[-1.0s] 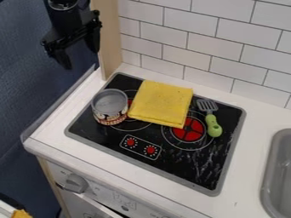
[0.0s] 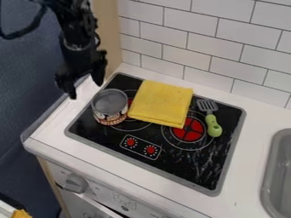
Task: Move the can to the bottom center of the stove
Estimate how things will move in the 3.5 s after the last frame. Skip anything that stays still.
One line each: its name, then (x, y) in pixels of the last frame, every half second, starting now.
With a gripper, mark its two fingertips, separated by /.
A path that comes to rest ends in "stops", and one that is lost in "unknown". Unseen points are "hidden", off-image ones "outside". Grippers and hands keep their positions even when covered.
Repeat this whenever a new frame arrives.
mushroom can: (110, 107) (111, 109) (112, 121) (110, 128) (119, 136) (131, 138) (133, 136) (135, 134)
robot gripper: (74, 99)/(100, 85) (80, 107)/(105, 92) (84, 125)/(108, 106) (85, 132)/(109, 113) (95, 141)/(118, 120) (108, 141)/(130, 118) (112, 133)/(135, 111) (115, 128)/(139, 106)

